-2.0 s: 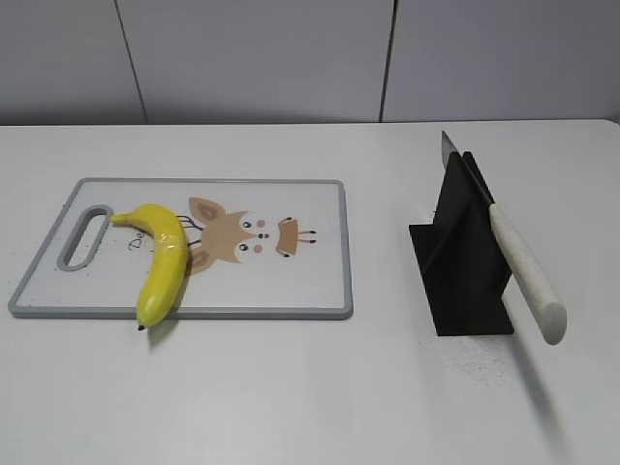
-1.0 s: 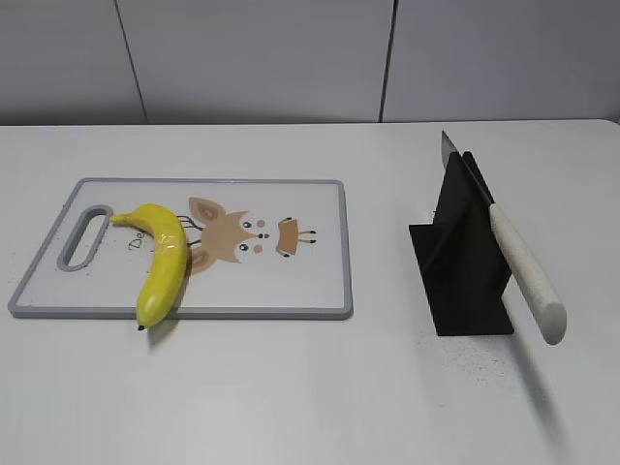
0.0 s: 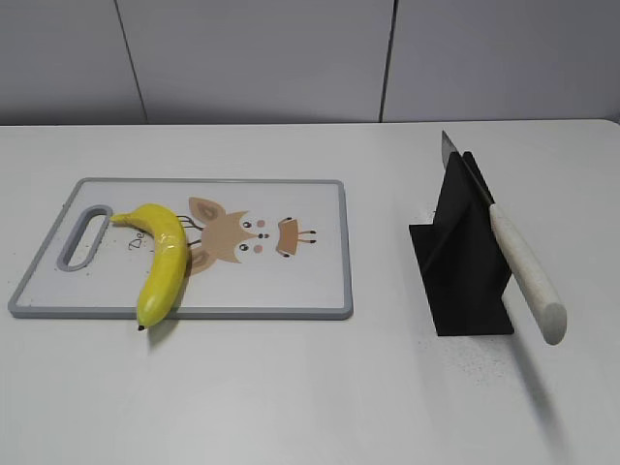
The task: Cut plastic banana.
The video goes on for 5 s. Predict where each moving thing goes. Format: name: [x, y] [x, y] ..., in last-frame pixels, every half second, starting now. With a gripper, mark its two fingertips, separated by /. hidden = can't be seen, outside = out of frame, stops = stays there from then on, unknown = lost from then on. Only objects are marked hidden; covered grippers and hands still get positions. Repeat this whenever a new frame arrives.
white-handled knife: [502, 229] [502, 229] [502, 229] [502, 229] [502, 229] [502, 229] [502, 229] [502, 229] [502, 228] [506, 224] [514, 212]
robot's right gripper: outside outside outside [574, 249]/outside [509, 268]/[573, 261] [491, 303]/[551, 296] [491, 309]/[540, 306] [500, 308]/[534, 306] [509, 308]/[531, 307] [516, 300]/[537, 299] [523, 287]/[546, 286]

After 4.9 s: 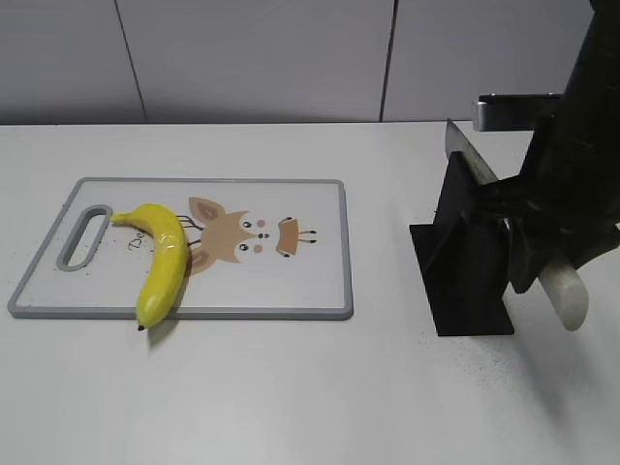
white-handled knife: [512, 215] [521, 198] [521, 148] [508, 53] [464, 37] [401, 64] [331, 95] [239, 137] [173, 167] [185, 161] [198, 154]
robot's left gripper: outside outside outside outside outside outside outside [74, 60]/[75, 119] [104, 90]/[103, 141] [99, 117]/[97, 161] [108, 131]/[107, 166]
robot's right gripper: [522, 289]/[544, 288] [529, 274]/[552, 274] [533, 236]/[557, 235] [517, 120]/[537, 115] [492, 80]/[507, 71] [448, 116]/[458, 105] [412, 149]/[418, 139] [339, 191]/[341, 180] [283, 196]/[284, 183] [309, 182]/[308, 170] [299, 178]/[299, 166]

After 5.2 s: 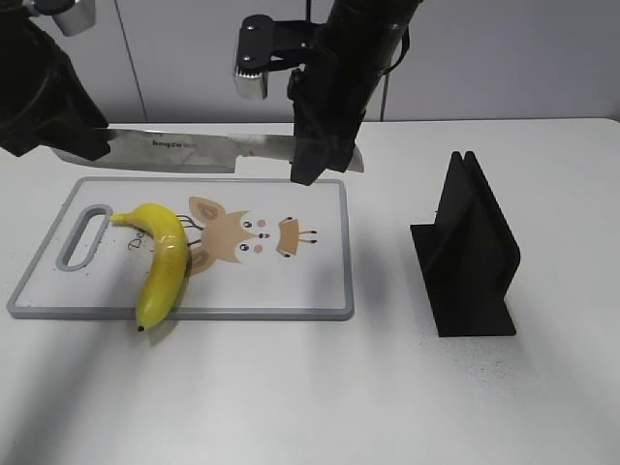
white-handled knife: [201, 152] [200, 147] [209, 182] [216, 204] [223, 227] [223, 227] [218, 211] [210, 181] [202, 152] [202, 140] [209, 146]
robot's left gripper: [110, 132]/[110, 161] [115, 153]/[115, 155] [131, 195]/[130, 196] [150, 247]/[150, 248] [152, 247]/[152, 249] [153, 248]/[153, 250] [154, 247]/[154, 249] [152, 245]/[152, 247] [131, 189]/[131, 191] [111, 138]/[111, 145] [108, 86]/[116, 139]
robot's right gripper: [298, 181]/[297, 169] [298, 175]/[297, 163] [299, 205]/[299, 193] [308, 257]/[308, 246] [308, 255]/[308, 244] [308, 254]/[308, 243] [309, 263]/[308, 252] [306, 249]/[306, 238] [300, 193]/[300, 181] [296, 152]/[297, 139] [291, 154]/[293, 142]

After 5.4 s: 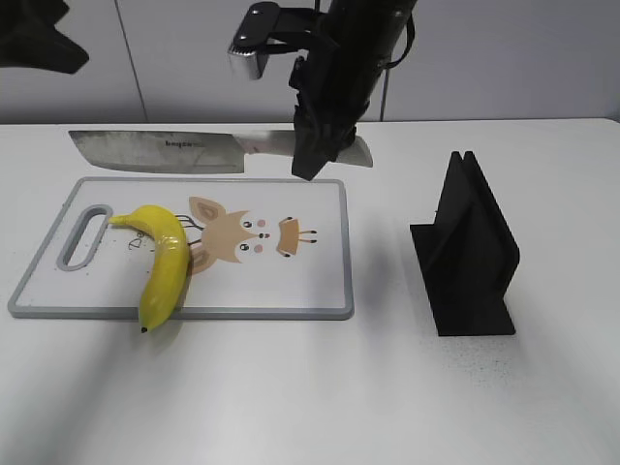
white-handled knife: [215, 151] [265, 77] [315, 3] [371, 21] [432, 114] [485, 196] [521, 225] [530, 224] [539, 223] [542, 217] [540, 206]
robot's left gripper: [69, 11]/[88, 69] outside outside stops
robot's right gripper: [300, 176]/[302, 164] [330, 138]/[338, 127] [360, 56]/[377, 50] [400, 75]/[419, 72] [461, 183]/[481, 178] [507, 268]/[529, 264] [572, 315]/[595, 312] outside [584, 291]/[608, 290] [539, 297]/[562, 296] [550, 274]/[573, 274]

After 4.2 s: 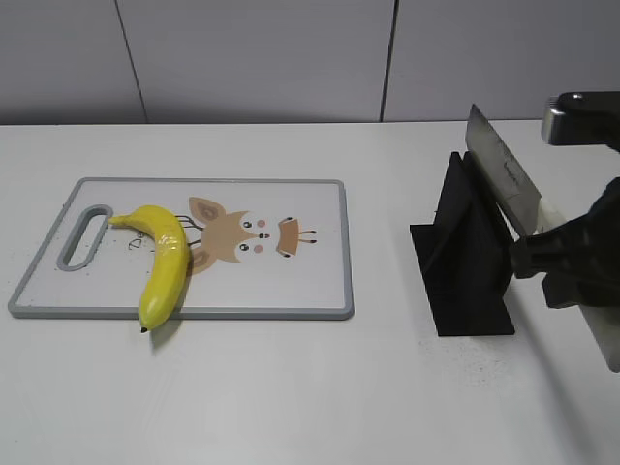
white-handled knife: [542, 223] [542, 214] [534, 195] [518, 183] [510, 197] [513, 205] [514, 210] [505, 222] [502, 227] stops
robot's right gripper: [561, 297]/[584, 296] [538, 295]/[561, 294] [548, 269]/[571, 269] [518, 260]/[540, 261] [518, 266]/[540, 266] [524, 262]/[546, 262] [520, 276]/[541, 275] [504, 273]/[554, 273] [506, 207]/[558, 202] [582, 153]/outside outside

